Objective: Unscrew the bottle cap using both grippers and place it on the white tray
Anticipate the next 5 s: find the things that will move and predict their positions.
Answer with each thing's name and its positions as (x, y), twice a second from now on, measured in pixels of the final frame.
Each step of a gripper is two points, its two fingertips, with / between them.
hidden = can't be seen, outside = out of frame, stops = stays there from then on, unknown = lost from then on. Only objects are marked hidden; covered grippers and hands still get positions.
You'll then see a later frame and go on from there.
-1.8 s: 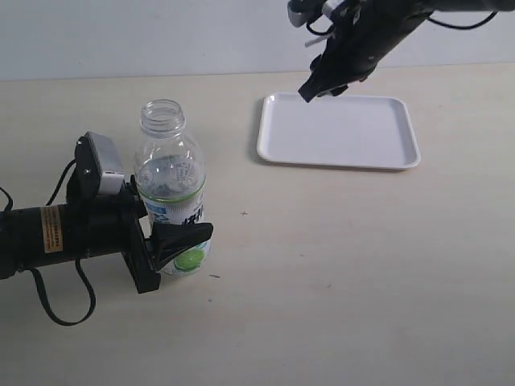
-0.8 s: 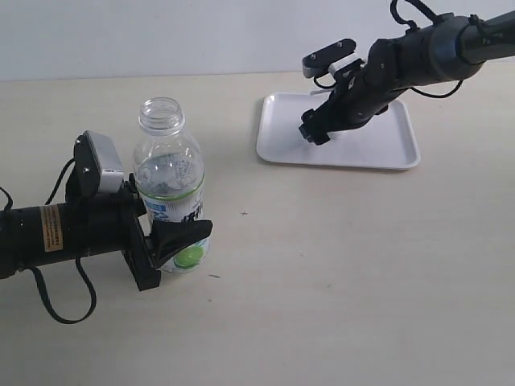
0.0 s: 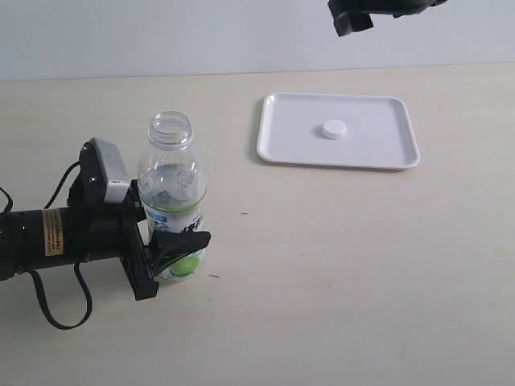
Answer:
robot's left gripper: (192, 202)/(209, 238) (193, 203)/(211, 246) (170, 204)/(199, 261) (151, 233)/(177, 284) (149, 258)/(149, 259) (91, 218)/(92, 218) (32, 186)/(33, 186) outside outside outside outside
robot's right gripper: (339, 31)/(391, 12) outside outside outside outside (491, 125)/(492, 125) (437, 200)/(438, 200) (451, 186)/(451, 185) stops

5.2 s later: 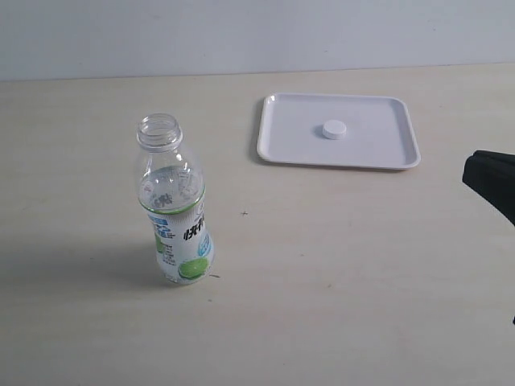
robot's right gripper: (453, 183)/(454, 183) (454, 183)/(454, 182) (453, 184)/(454, 183) (453, 183)/(454, 183) (498, 156)/(499, 156) outside outside outside outside outside outside

